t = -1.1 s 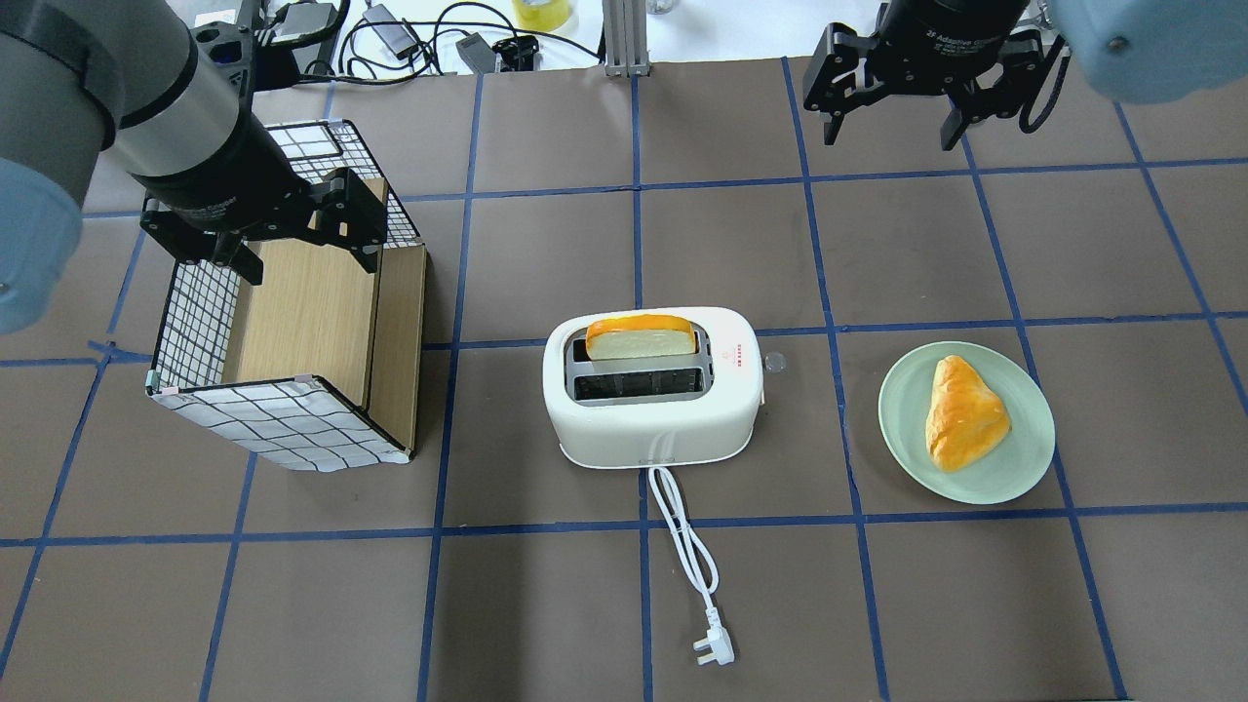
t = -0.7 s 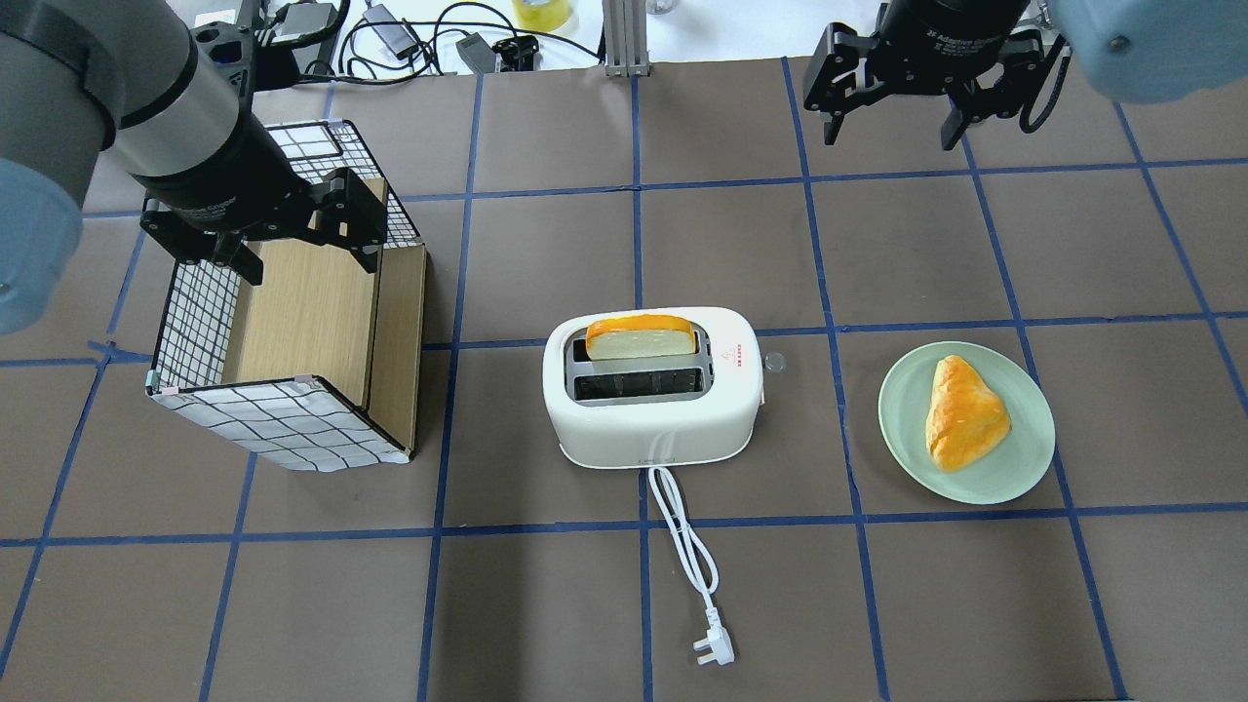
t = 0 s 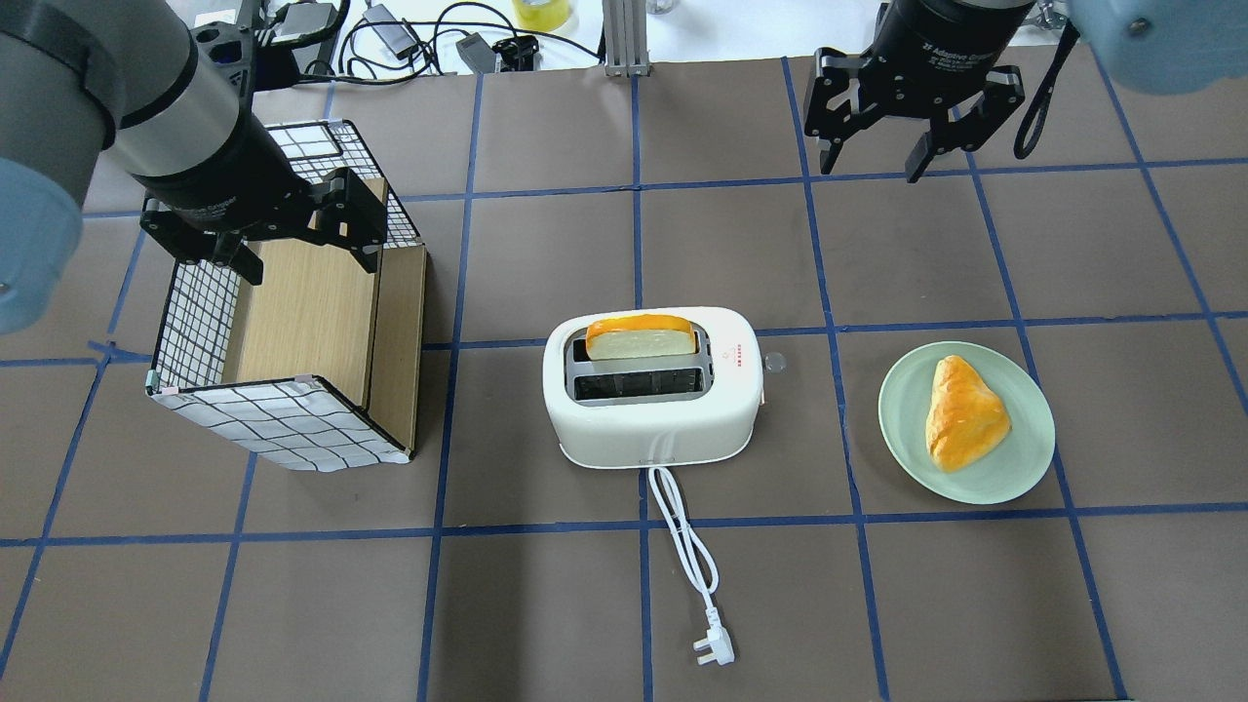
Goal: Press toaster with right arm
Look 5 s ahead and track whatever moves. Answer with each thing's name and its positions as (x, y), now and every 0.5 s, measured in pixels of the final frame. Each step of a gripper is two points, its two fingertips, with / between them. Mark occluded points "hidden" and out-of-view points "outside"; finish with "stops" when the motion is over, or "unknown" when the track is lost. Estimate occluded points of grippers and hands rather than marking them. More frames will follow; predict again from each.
robot's right gripper: (823, 164)/(914, 173) (852, 209)/(857, 211) (849, 226)/(849, 226) (817, 258)/(817, 258) (798, 322)/(798, 322) (779, 344)/(779, 344) (772, 345)/(772, 345) (773, 350)/(773, 350) (772, 353)/(772, 354) (772, 363)/(772, 363) (775, 365)/(776, 365)

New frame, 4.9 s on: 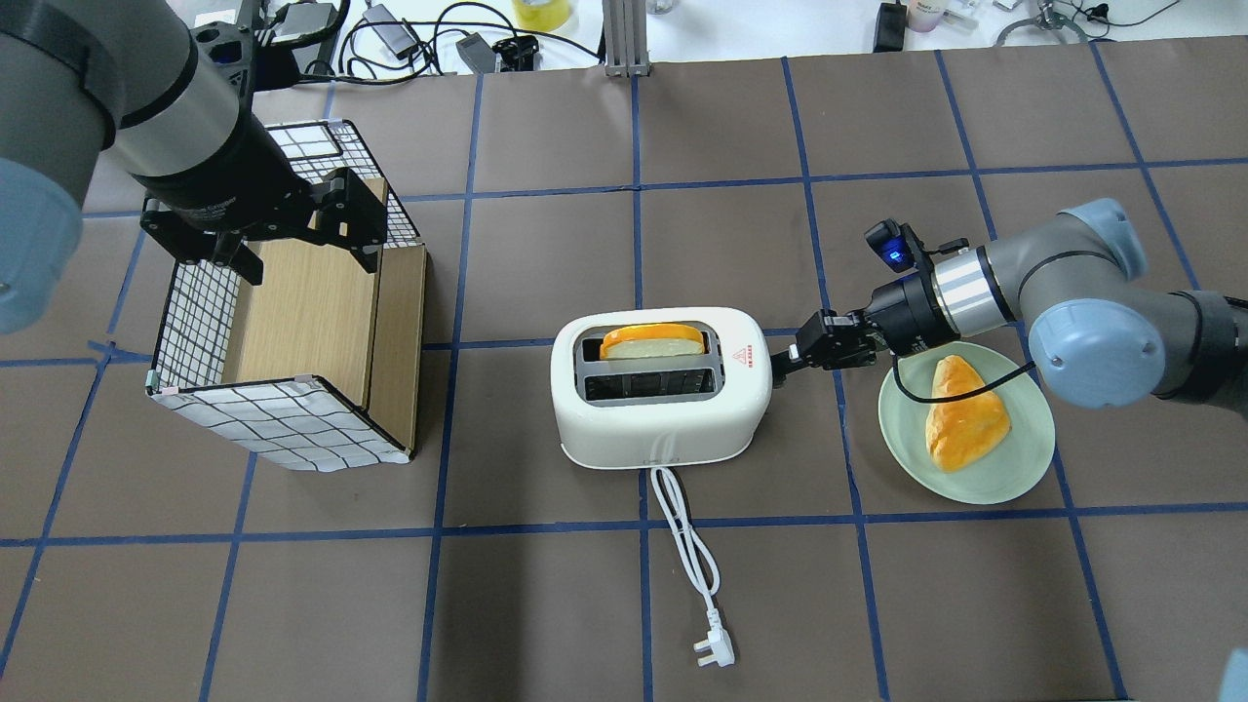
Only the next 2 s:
robot's right gripper: (775, 365)/(775, 365) (782, 351)/(783, 351) (829, 299)/(832, 301) (895, 199)/(965, 215) (904, 157)/(1009, 163)

